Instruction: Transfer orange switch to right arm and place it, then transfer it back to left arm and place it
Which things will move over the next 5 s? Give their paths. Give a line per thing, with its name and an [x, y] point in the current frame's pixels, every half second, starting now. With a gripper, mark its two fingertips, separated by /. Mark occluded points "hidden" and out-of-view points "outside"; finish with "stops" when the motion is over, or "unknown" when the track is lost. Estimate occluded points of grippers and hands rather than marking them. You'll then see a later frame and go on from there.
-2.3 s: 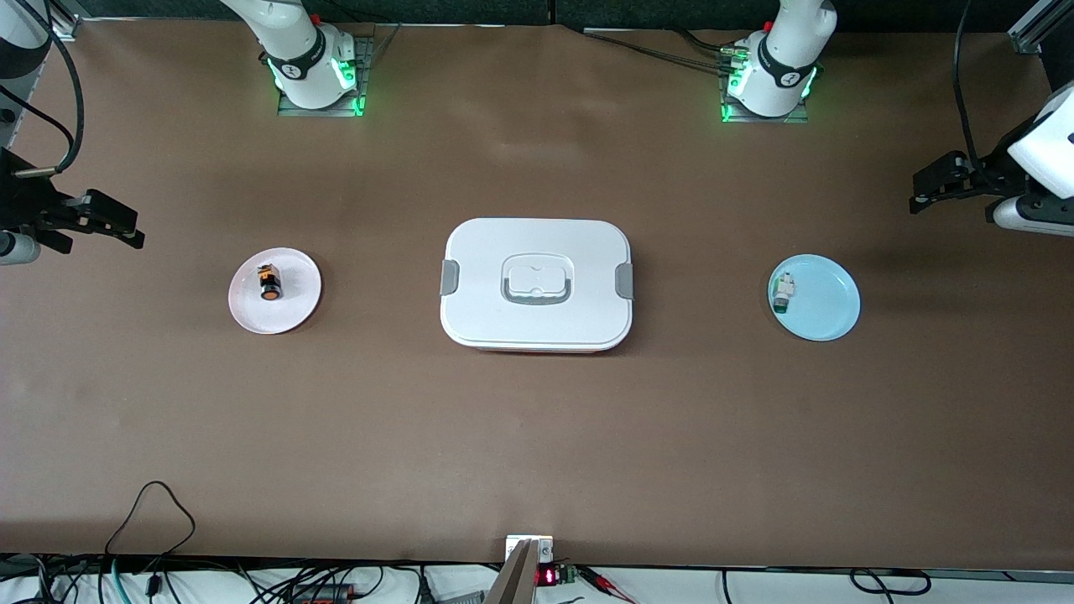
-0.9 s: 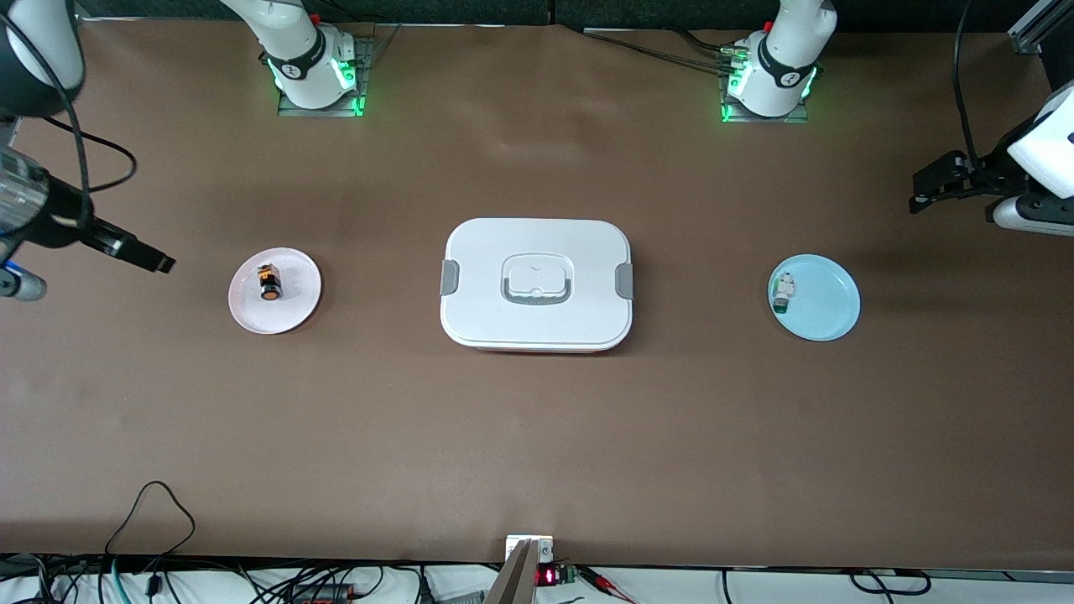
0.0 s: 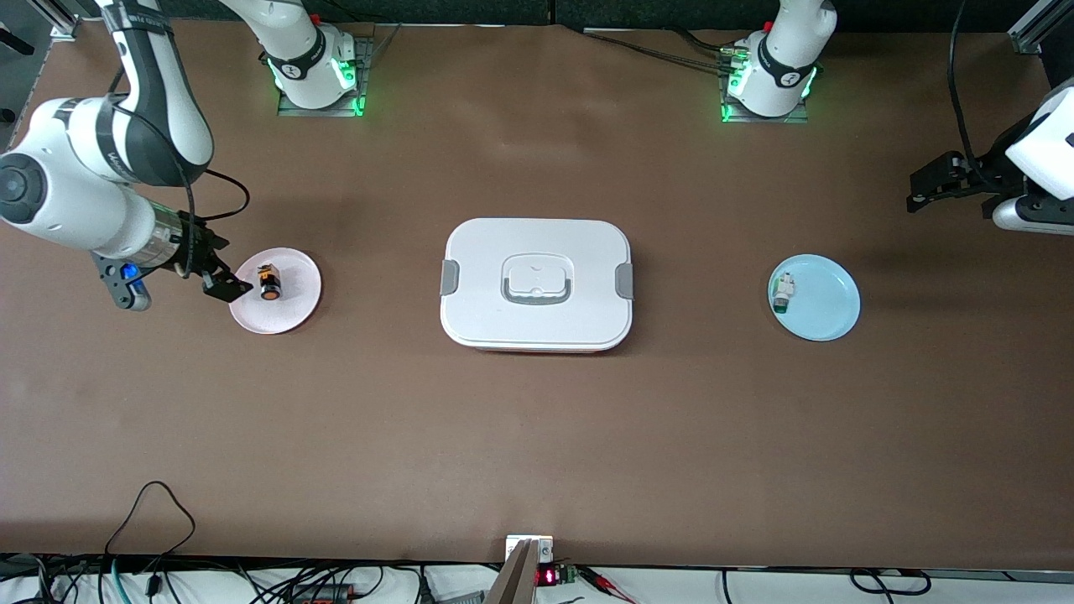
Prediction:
orange and black switch: [268, 282] [268, 282] [268, 282] [268, 282] [268, 282] [268, 284] [268, 286] [268, 286] [268, 287] [297, 283] [338, 278]
left gripper: [240, 299]/[250, 287] [248, 301]/[258, 286] [255, 303]/[266, 284] [262, 307]/[272, 282] [265, 308]/[274, 281] [266, 307]/[275, 283] [267, 306]/[275, 284] [267, 304]/[275, 284] [267, 303]/[275, 285] [296, 298]/[301, 275] [338, 293]/[338, 260]

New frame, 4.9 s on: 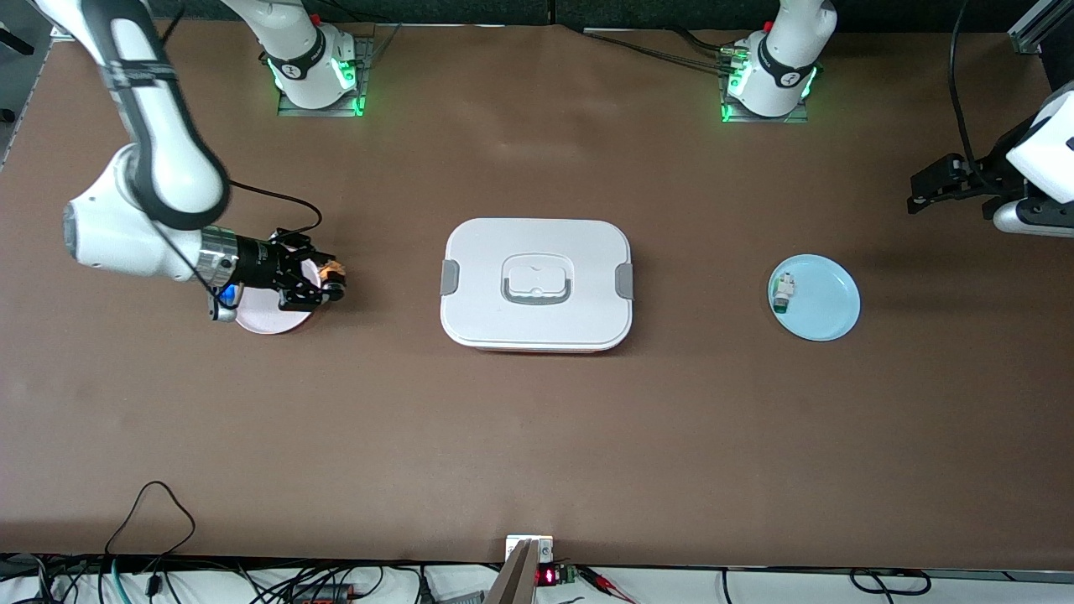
orange and black switch: [332, 279] [374, 272] [421, 255] [469, 237] [493, 250] [513, 266] [533, 283] [515, 311] [533, 308] [552, 305] [560, 301]
left gripper: [332, 294]/[332, 262] [373, 291]/[377, 251] [417, 279]/[427, 231] [461, 267]/[477, 212] [483, 280]/[501, 224] [502, 297]/[522, 241] [522, 314]/[543, 258] [501, 339]/[525, 286] [521, 335]/[540, 283] [543, 329]/[558, 278] [551, 325]/[566, 275]
right gripper: [910, 210]/[913, 186] [888, 210]/[892, 185] [807, 219]/[804, 190] [726, 227]/[715, 196] [679, 244]/[666, 211] [637, 262]/[623, 227] [595, 280]/[580, 243] [580, 283]/[563, 250] [576, 295]/[559, 261] [573, 307]/[556, 272] [582, 316]/[562, 271]

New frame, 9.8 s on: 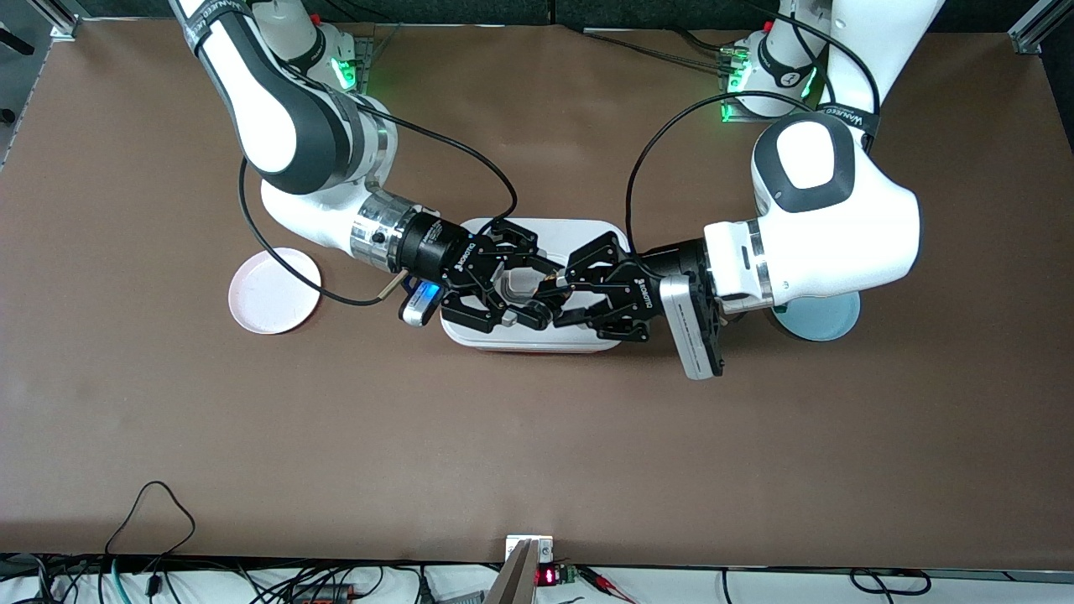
orange and black switch: [549, 299] [549, 299] [549, 299] [549, 299] [549, 299] [549, 299] [549, 299] [548, 301] [567, 298] [598, 291] [694, 275]
left gripper: [539, 322]/[557, 270] [539, 322]/[557, 270] [539, 322]/[557, 270] [539, 322]/[557, 270] [539, 322]/[557, 270] [539, 322]/[557, 270] [539, 322]/[558, 269] [534, 320]/[560, 259] [495, 313]/[529, 248] [439, 303]/[479, 239] [334, 275]/[381, 220]
right gripper: [554, 319]/[542, 289] [552, 317]/[542, 290] [552, 317]/[542, 290] [552, 317]/[542, 290] [552, 317]/[542, 290] [552, 317]/[542, 290] [552, 317]/[542, 290] [553, 317]/[543, 290] [573, 312]/[563, 288] [603, 304]/[593, 284] [701, 286]/[692, 266]

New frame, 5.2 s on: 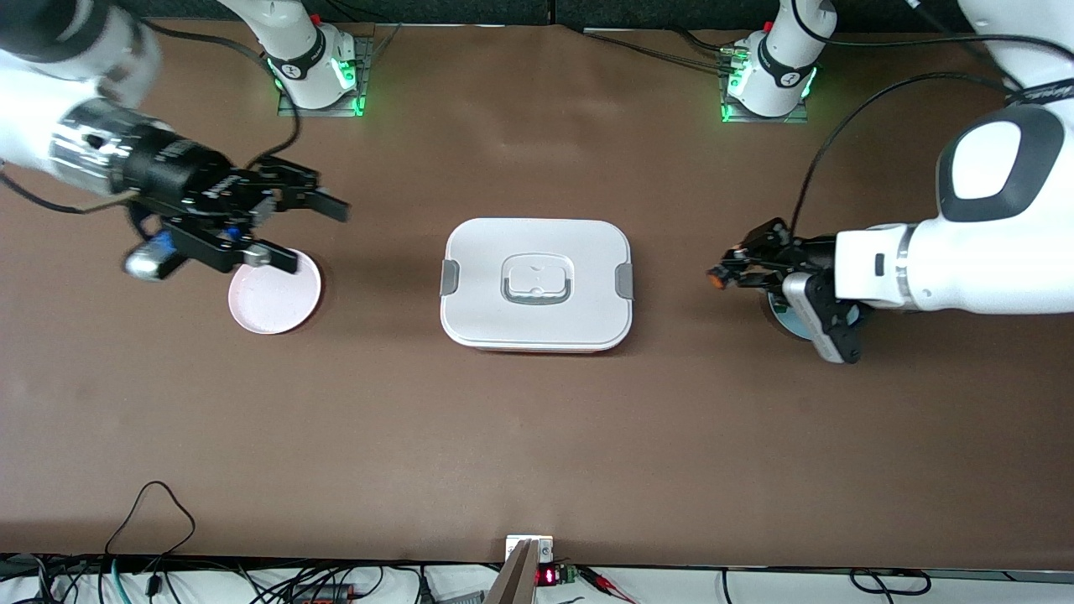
orange and black switch: [728, 270] [804, 257] [862, 252] [879, 256] [889, 266] [846, 279] [833, 293] [829, 297] stops
left gripper: [297, 265]/[347, 213] [230, 245]/[260, 211] [189, 229]/[197, 218] [169, 228]/[173, 216] [160, 229]/[163, 215] [147, 230]/[151, 215] [139, 232]/[142, 215] [147, 231]/[151, 214] [165, 229]/[169, 213] [174, 222]/[176, 207] [182, 221]/[184, 206]
right gripper: [735, 280]/[727, 260] [807, 268]/[799, 251] [862, 262]/[856, 247] [879, 267]/[872, 251] [889, 276]/[883, 261] [844, 287]/[841, 271] [830, 301]/[828, 285] [826, 305]/[824, 288] [820, 305]/[818, 287] [820, 312]/[819, 281] [845, 305]/[841, 283]

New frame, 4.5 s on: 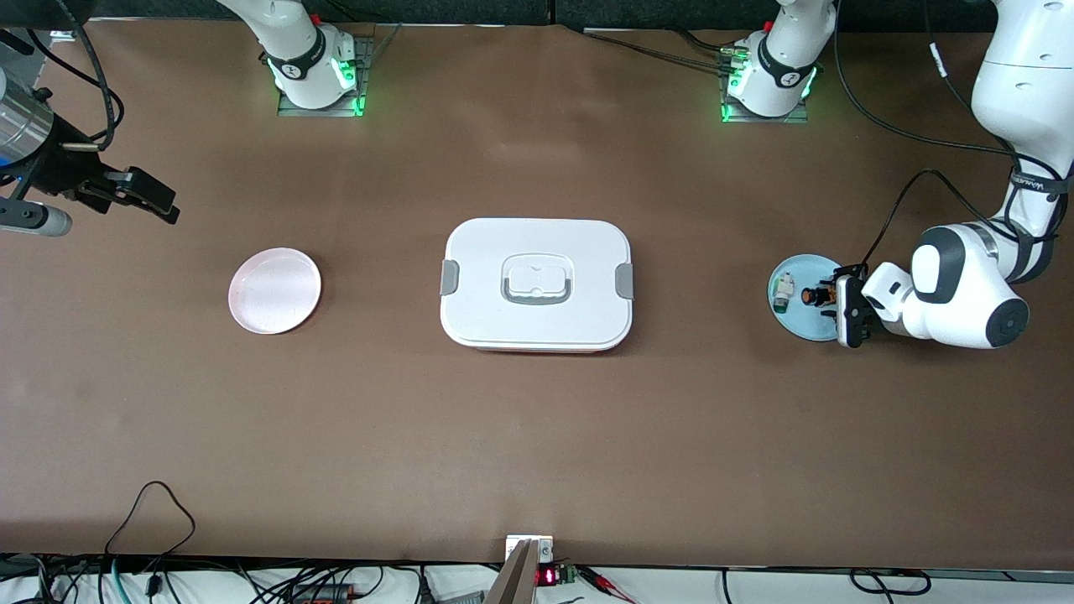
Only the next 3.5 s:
right gripper: [821, 312]/[819, 280] [847, 304]/[843, 283] [876, 298]/[869, 287] [905, 288]/[903, 274] [921, 254]/[924, 232] [914, 206]/[919, 179] [917, 181]/[924, 154] [910, 178]/[915, 151]

